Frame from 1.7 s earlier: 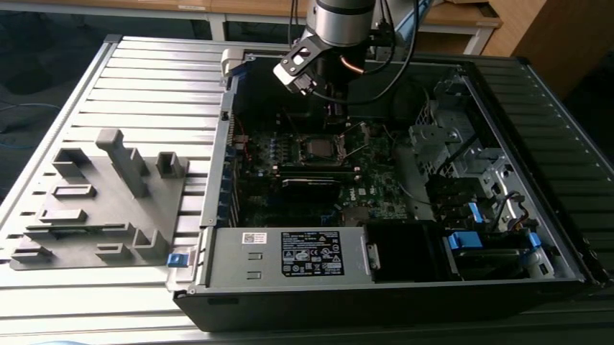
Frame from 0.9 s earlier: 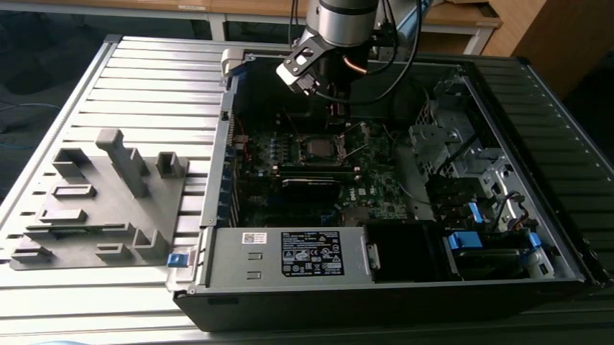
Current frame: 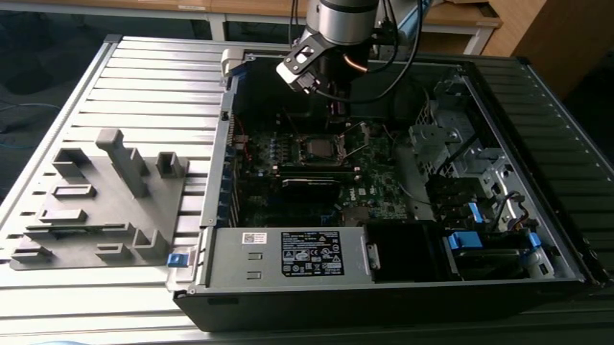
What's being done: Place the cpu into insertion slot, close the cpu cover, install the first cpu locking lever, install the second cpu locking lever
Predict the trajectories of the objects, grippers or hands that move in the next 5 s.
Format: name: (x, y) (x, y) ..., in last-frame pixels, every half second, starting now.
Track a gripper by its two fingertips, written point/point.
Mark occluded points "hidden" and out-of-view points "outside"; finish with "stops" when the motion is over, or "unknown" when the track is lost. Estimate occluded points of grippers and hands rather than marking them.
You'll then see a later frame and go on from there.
gripper: (334, 133)/(334, 133) (334, 132)/(334, 132) (334, 132)/(334, 132) (335, 132)/(335, 132) (337, 132)/(337, 132) (340, 132)/(340, 132) (344, 133)/(344, 132) stops

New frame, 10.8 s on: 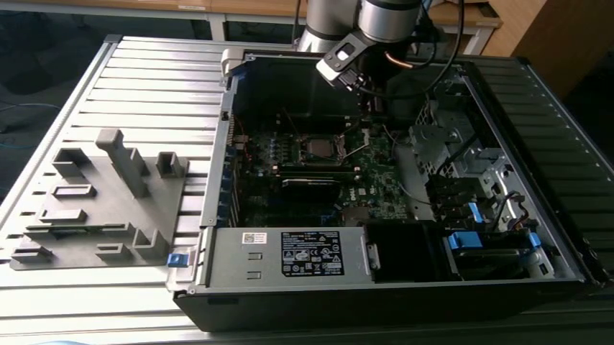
gripper: (363, 131)/(363, 131) (368, 131)/(368, 131) (374, 131)/(374, 131) (377, 131)/(377, 131) (378, 131)/(378, 131) (378, 132)/(378, 131) (378, 132)/(378, 132) (378, 132)/(378, 132) (378, 133)/(378, 133) (377, 135)/(377, 135) (376, 138)/(376, 138)

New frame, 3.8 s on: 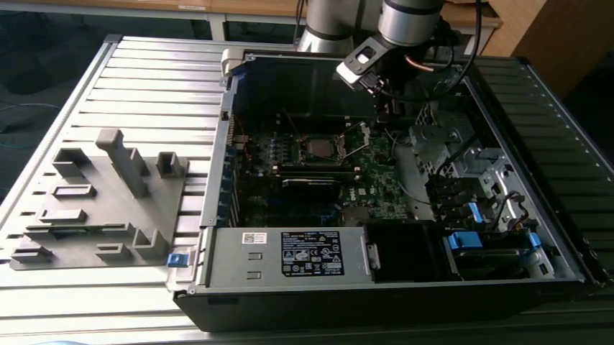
gripper: (378, 133)/(378, 132) (377, 134)/(377, 134) (377, 137)/(377, 137) (376, 139)/(376, 139) (376, 139)/(376, 139) (376, 139)/(376, 139) (375, 139)/(375, 139) (372, 139)/(372, 139) (369, 139)/(369, 139) (366, 139)/(366, 139) (362, 140)/(362, 139)

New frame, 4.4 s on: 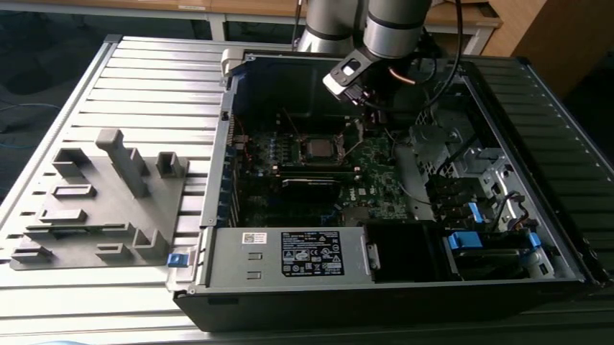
metal CPU socket cover: (350, 138) (348, 138) (345, 138) (342, 137) (340, 137) (331, 142) (320, 149) stops
gripper: (367, 139)/(367, 139) (363, 140)/(363, 139) (359, 140)/(359, 139) (354, 140)/(354, 140) (349, 140)/(349, 140) (344, 141)/(344, 140) (339, 141)/(339, 141) stops

